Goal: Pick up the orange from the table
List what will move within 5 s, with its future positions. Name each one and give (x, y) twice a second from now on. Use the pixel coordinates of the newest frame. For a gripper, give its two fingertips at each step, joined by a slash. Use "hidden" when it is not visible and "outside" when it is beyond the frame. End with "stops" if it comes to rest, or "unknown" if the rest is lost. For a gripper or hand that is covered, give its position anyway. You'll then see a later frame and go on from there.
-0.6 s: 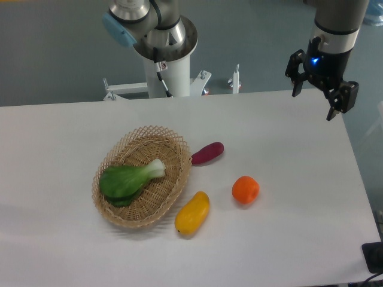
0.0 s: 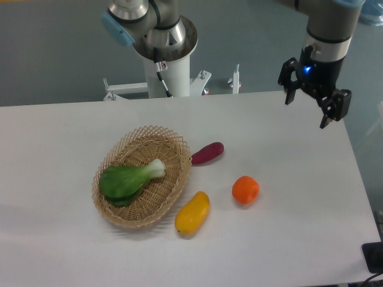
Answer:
orange: (245, 190) (245, 190) (245, 190) (245, 190) (245, 190) (245, 190) (246, 190) (248, 191) (258, 191) (255, 177) (251, 166)
gripper: (322, 123)/(290, 101) (301, 153)/(267, 135) (275, 171)/(243, 152) (268, 183)/(238, 164) (262, 188)/(235, 170) (257, 193)/(231, 175) (257, 194)/(237, 180) (256, 193)/(240, 182) (268, 195)/(250, 184) (268, 176)/(249, 162) (261, 166)/(242, 151)

